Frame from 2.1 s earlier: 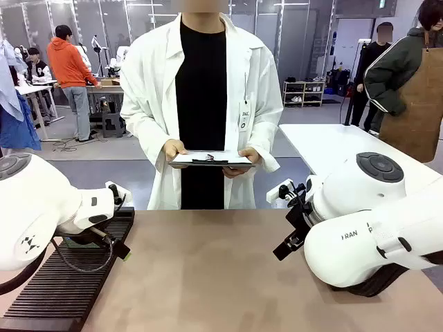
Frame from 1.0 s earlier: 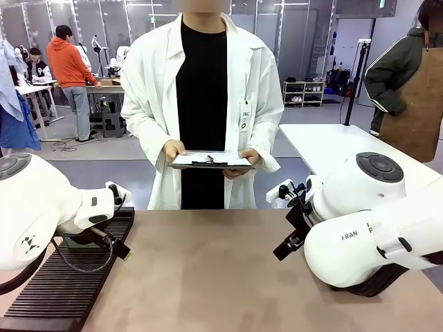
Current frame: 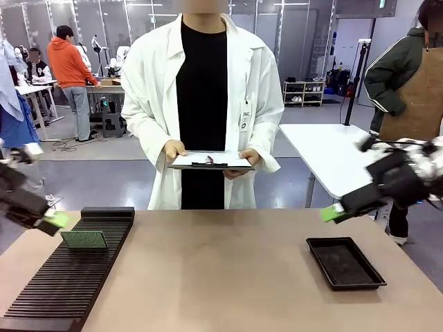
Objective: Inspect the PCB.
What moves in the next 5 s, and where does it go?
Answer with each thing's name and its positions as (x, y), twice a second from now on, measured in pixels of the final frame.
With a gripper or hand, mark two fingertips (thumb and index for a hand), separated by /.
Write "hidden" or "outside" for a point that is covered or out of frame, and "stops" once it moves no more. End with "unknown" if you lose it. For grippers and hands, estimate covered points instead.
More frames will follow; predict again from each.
robot's left gripper: (65, 225)/(58, 232) outside outside outside outside (40, 210)/(25, 202) (64, 220)/(55, 198) (64, 220)/(58, 198) (59, 224)/(61, 197) (58, 234)/(71, 207) (63, 245)/(76, 219)
robot's right gripper: (335, 220)/(325, 216) (414, 231)/(426, 213) outside stops

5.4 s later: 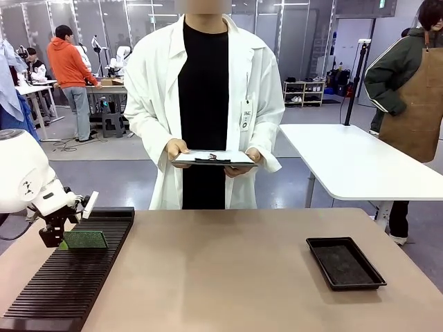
green circuit board: (84, 240) (84, 240) (84, 240) (81, 233) (72, 222) (77, 215) (98, 208) (102, 206) (125, 193) (138, 187) (138, 187)
hand on the right: (247, 154)/(228, 168) (248, 155)/(228, 169) (248, 156)/(228, 170) (248, 156)/(228, 171) (248, 156)/(228, 171) (248, 154)/(231, 169) (242, 151)/(235, 166) (228, 148)/(232, 162) (228, 147)/(232, 161) (229, 146)/(231, 160) (234, 145)/(234, 160)
robot's left gripper: (65, 247)/(76, 223) (69, 244)/(72, 236) (71, 246)/(73, 242) (70, 242)/(71, 241) (51, 229)/(51, 228) (74, 230)/(74, 230) (94, 223)/(94, 223) (98, 221)/(98, 221) (125, 200)/(125, 201) (141, 192)/(141, 193) (141, 192)/(141, 193)

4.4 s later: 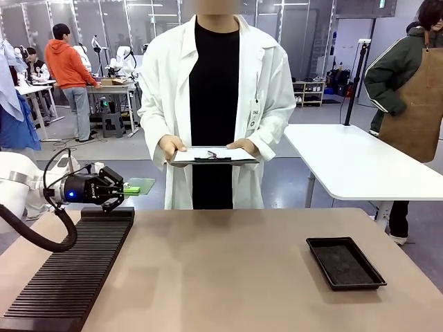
green circuit board: (138, 187) (138, 187) (138, 187) (138, 187) (138, 187) (139, 187) (139, 187) (139, 184) (139, 179) (154, 161) (176, 139)
black clipboard with paper: (213, 155) (215, 152) (228, 156) (241, 156) (244, 154) (234, 148) (223, 148) (219, 153) (219, 159) (228, 161) (234, 161)
reddish pen: (212, 154) (215, 149) (228, 154) (239, 154) (242, 151) (231, 145) (221, 145) (218, 151) (218, 158) (227, 160) (232, 159)
hand on the left: (186, 150)/(185, 161) (189, 147)/(194, 158) (186, 147)/(188, 154) (162, 157)/(171, 163) (139, 168)/(150, 174) (132, 176)/(140, 181) (134, 178)/(140, 183) (135, 176)/(137, 180) (137, 171)/(133, 176) (151, 154)/(148, 161) (169, 133)/(169, 142)
hand on the right: (228, 146)/(231, 160) (232, 145)/(232, 159) (241, 148)/(240, 164) (250, 148)/(248, 163) (252, 146)/(250, 160) (242, 142)/(239, 154) (235, 142)/(233, 155) (236, 146)/(236, 161) (239, 150)/(242, 166) (244, 151)/(247, 168) (248, 151)/(249, 168)
robot's left gripper: (140, 192)/(140, 193) (141, 192)/(141, 193) (141, 192)/(141, 193) (141, 192)/(141, 193) (141, 192)/(141, 193) (141, 192)/(141, 193) (141, 192)/(141, 193) (139, 184)/(140, 201) (138, 182)/(139, 202) (135, 177)/(137, 205) (134, 177)/(137, 205)

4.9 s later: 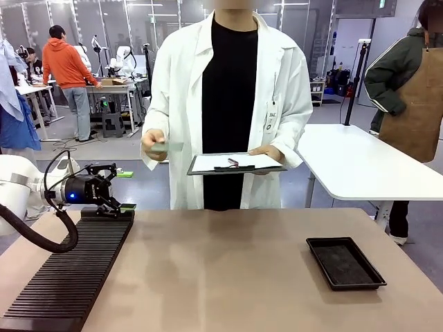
green circuit board: (166, 147) (215, 108) (233, 112) (234, 118) (234, 113) (233, 112) (232, 118) (245, 113) (267, 121) (284, 142) (291, 154)
black clipboard with paper: (235, 163) (227, 151) (227, 147) (226, 149) (228, 150) (228, 151) (230, 153) (242, 156) (258, 160) (261, 163) (258, 164)
reddish pen: (233, 162) (225, 149) (226, 142) (224, 147) (227, 148) (227, 149) (228, 151) (239, 154) (256, 158) (260, 160) (257, 162)
hand on the left: (162, 141)/(161, 150) (199, 102)/(203, 109) (218, 106)/(221, 114) (218, 111)/(224, 118) (219, 112)/(226, 109) (218, 114)/(225, 107) (217, 119)/(224, 111) (228, 114)/(235, 109) (259, 119)/(264, 123) (274, 138)/(277, 146) (274, 150)/(275, 159)
hand on the right: (248, 152)/(251, 169) (244, 147)/(242, 161) (245, 143)/(241, 153) (244, 144)/(243, 157) (246, 144)/(244, 158) (246, 145)/(245, 159) (246, 145)/(245, 161) (253, 147)/(253, 164) (266, 149)/(265, 166) (271, 149)/(268, 167) (271, 149)/(267, 168)
robot's left gripper: (134, 177)/(137, 205) (134, 177)/(137, 205) (134, 177)/(137, 205) (108, 179)/(113, 208) (16, 213)/(32, 246) outside stops

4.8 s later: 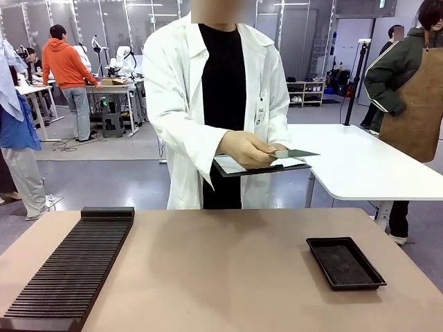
hand on the left: (275, 150)/(276, 158) (273, 151)/(273, 159) (271, 151)/(271, 160) (272, 153)/(271, 162) (273, 153)/(271, 162) (272, 150)/(269, 160) (271, 147)/(268, 159) (272, 146)/(267, 159) (272, 147)/(268, 160) (272, 147)/(268, 160) (265, 134)/(274, 166)
robot's right gripper: outside (437, 238)/outside (366, 206)/(373, 161) (309, 186)/(311, 142) (277, 173)/(277, 142) (272, 167)/(272, 150) (270, 158)/(270, 154) stops

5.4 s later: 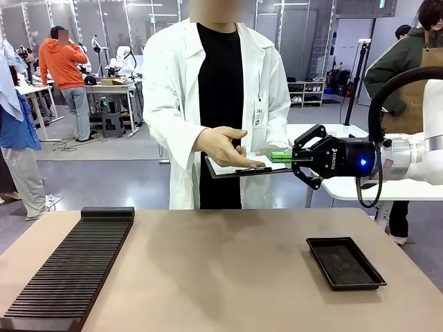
green circuit board: (287, 156) (287, 156) (310, 181) (333, 206) (349, 228) (342, 239) (337, 247) (336, 254) (337, 256) (339, 260) (339, 261)
black clipboard with paper: (248, 165) (244, 164) (229, 157) (215, 150) (205, 143) (209, 139) (212, 139) (218, 140) (226, 138) (232, 137) (231, 140)
reddish pen: (246, 163) (242, 163) (222, 135) (202, 106) (190, 88) (206, 112) (212, 117) (208, 118) (205, 117) (200, 117) (208, 116)
hand on the left: (247, 132)/(264, 165) (243, 151)/(237, 160) (225, 127)/(221, 135) (206, 102)/(206, 109) (195, 87)/(196, 95) (210, 111)/(210, 122) (216, 116)/(216, 128) (212, 116)/(211, 129) (209, 113)/(207, 127) (206, 111)/(202, 125) (215, 116)/(213, 127)
hand on the right: (256, 154)/(258, 170) (253, 154)/(256, 169) (247, 148)/(243, 162) (240, 143)/(230, 155) (234, 138)/(220, 148) (228, 135)/(218, 143) (228, 135)/(218, 143) (235, 135)/(222, 144) (244, 134)/(228, 143) (248, 134)/(233, 142) (252, 135)/(235, 145)
robot's right gripper: (271, 158)/(271, 157) (272, 159)/(272, 158) (311, 199)/(310, 198) (343, 224)/(342, 223) (340, 242)/(340, 242) (335, 251)/(334, 251) (332, 263)/(329, 260) (337, 262)/(323, 251) (352, 261)/(326, 246) (363, 254)/(334, 240) (363, 255)/(334, 241)

